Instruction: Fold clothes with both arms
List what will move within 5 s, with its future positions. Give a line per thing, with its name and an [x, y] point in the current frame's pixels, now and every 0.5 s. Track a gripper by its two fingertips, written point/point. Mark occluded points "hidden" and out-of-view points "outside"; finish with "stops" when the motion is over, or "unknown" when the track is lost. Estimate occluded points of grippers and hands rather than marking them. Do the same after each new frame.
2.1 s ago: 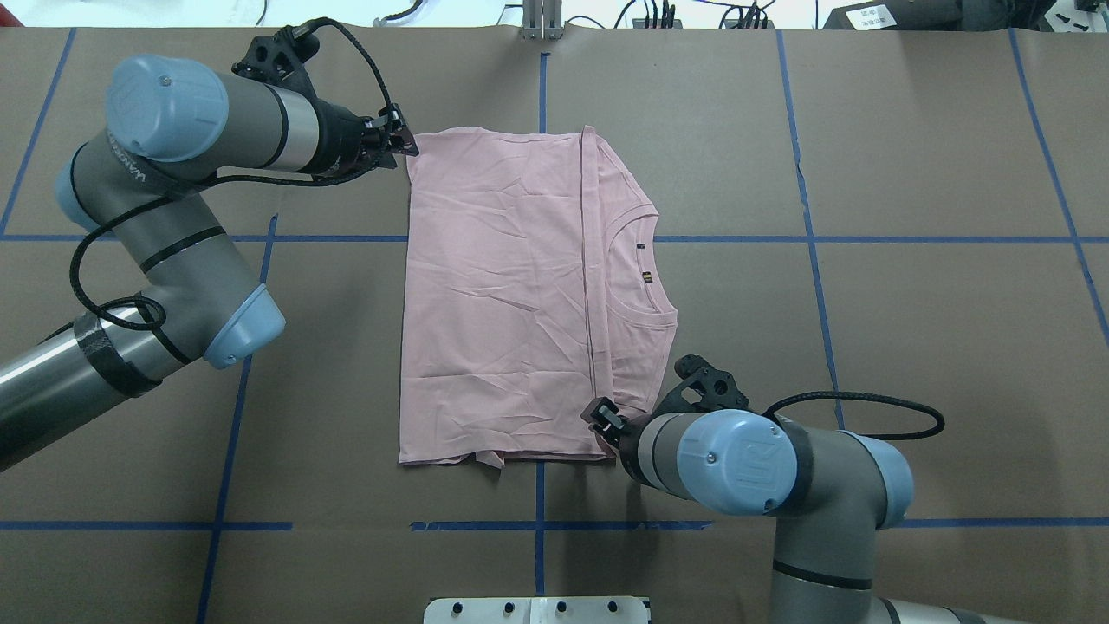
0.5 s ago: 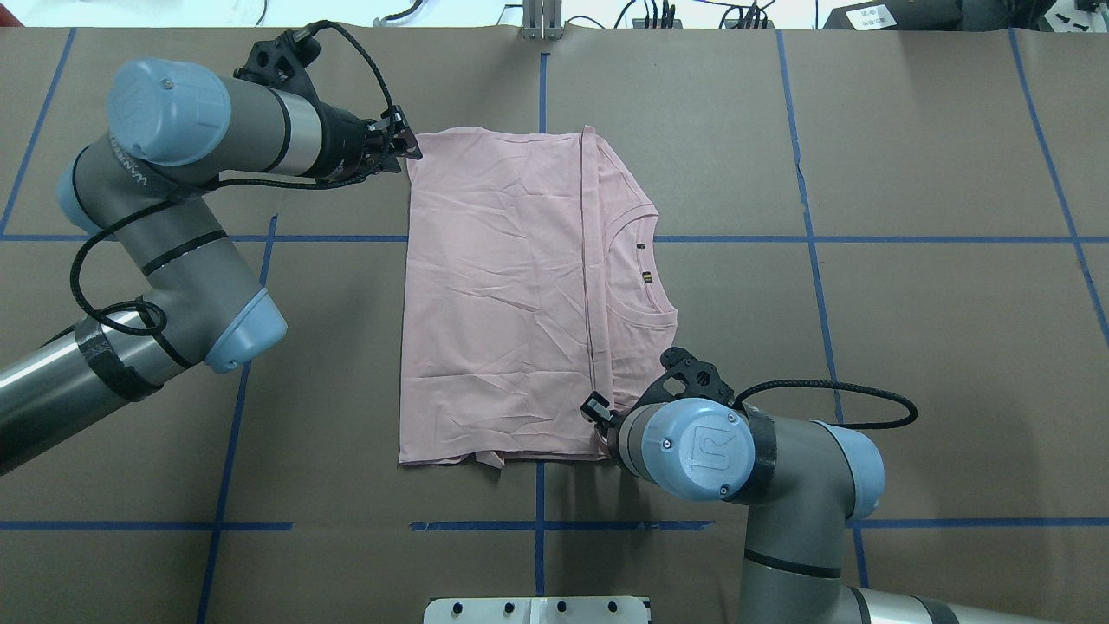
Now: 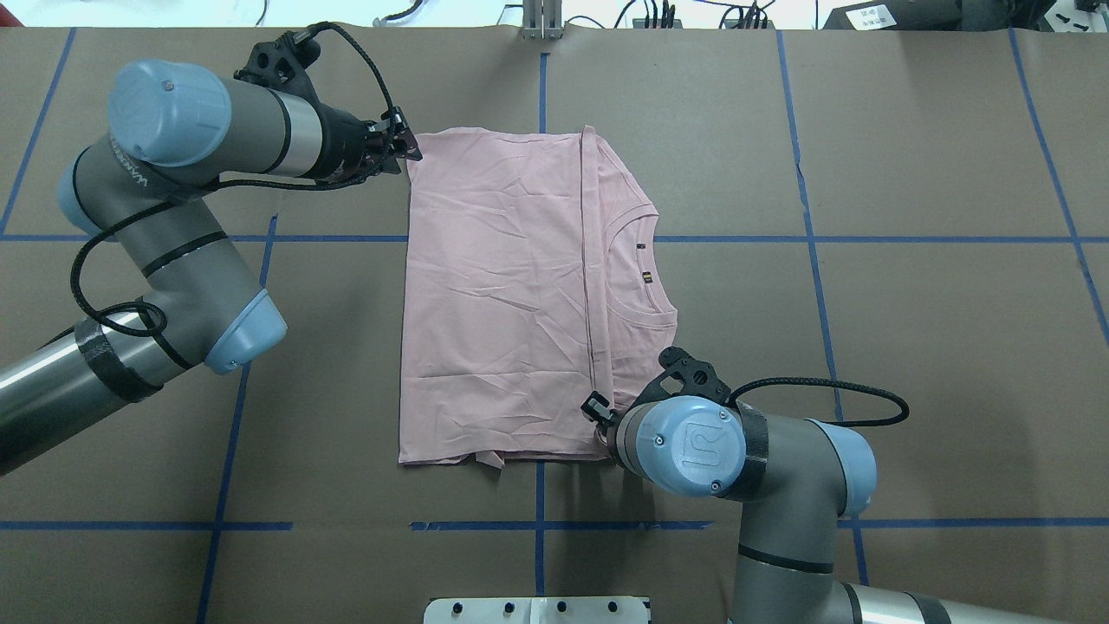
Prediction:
robot's left gripper: [398, 165]/[417, 152] [398, 164]/[418, 152] [401, 183]/[421, 169] [395, 320]/[416, 304] [394, 432]/[419, 414] [399, 455]/[425, 437] [393, 461]/[420, 444] [394, 462]/[418, 445] [398, 465]/[421, 450] [404, 466]/[420, 455] [412, 460]/[413, 460]
robot's right gripper: [603, 424]/[632, 449] [616, 436]/[617, 438] [610, 429]/[610, 430] stops

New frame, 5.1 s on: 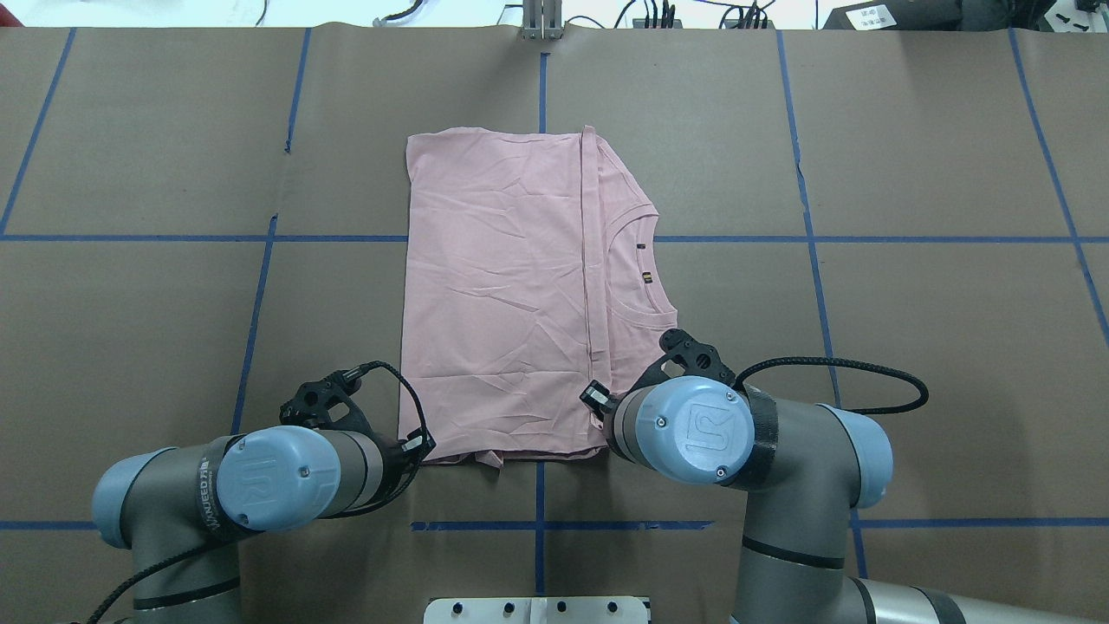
pink T-shirt: [527, 296] [527, 301] [529, 305] [529, 267] [521, 249] [520, 245] [519, 237] stops
robot's left gripper: [412, 460]/[413, 460] [413, 461]/[414, 460] [417, 388]/[417, 387] [400, 241]/[401, 241] [402, 199]/[403, 199] [391, 164]/[393, 163] [360, 137]/[392, 129] [291, 124]/[347, 117] [71, 104]/[126, 116] outside outside
robot's right gripper: [614, 424]/[614, 424] [624, 425]/[625, 425] [634, 387]/[634, 388] [603, 243]/[604, 243] [589, 187]/[589, 187] [594, 166]/[595, 167] [606, 108]/[642, 132] [694, 69]/[746, 98] [919, 55]/[975, 74] outside outside

